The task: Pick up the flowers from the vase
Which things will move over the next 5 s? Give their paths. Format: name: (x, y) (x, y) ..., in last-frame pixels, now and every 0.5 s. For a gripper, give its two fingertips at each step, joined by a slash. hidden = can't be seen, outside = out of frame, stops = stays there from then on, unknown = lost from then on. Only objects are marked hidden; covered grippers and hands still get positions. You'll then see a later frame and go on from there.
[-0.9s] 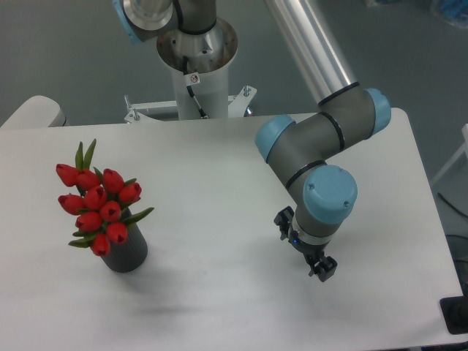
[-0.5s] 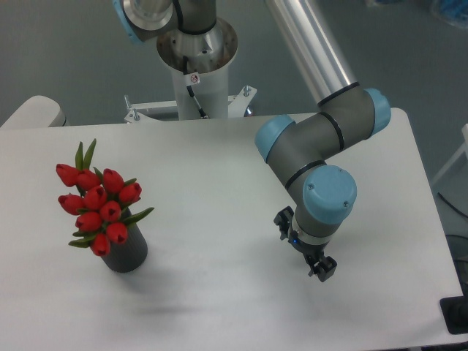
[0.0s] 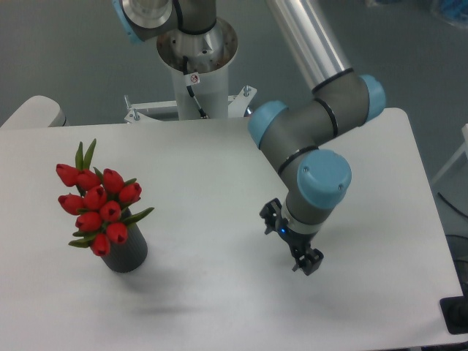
red tulip bouquet: (102, 210) (102, 210) (102, 210) (102, 210) (99, 212) (94, 214) (91, 211) (92, 206) (95, 204) (98, 201) (131, 204)
gripper: (297, 265)/(271, 232) (256, 255)/(230, 219) (205, 237)/(180, 200) (153, 228)/(130, 187) (125, 235)/(106, 193) (104, 240)/(88, 196) (89, 220)/(89, 219) (93, 215)/(93, 214) (94, 215)/(94, 214) (98, 212)/(97, 210) (109, 204)/(108, 202)

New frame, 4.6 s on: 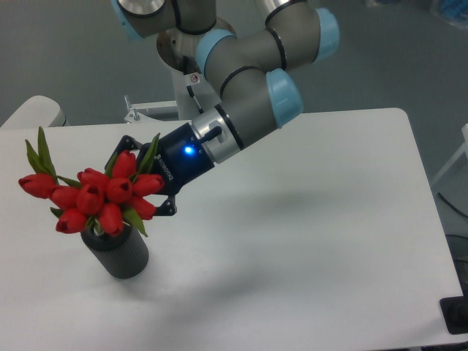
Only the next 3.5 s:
red tulip bouquet: (101, 197) (139, 206) (177, 215) (213, 241) (237, 250) (254, 251) (268, 250) (279, 250)
gripper: (97, 208)/(95, 206) (120, 204)/(119, 203) (170, 214)/(169, 212) (207, 253)/(205, 252) (244, 250)/(242, 249) (265, 244)/(263, 244) (280, 238)/(279, 237) (287, 252)/(286, 251)

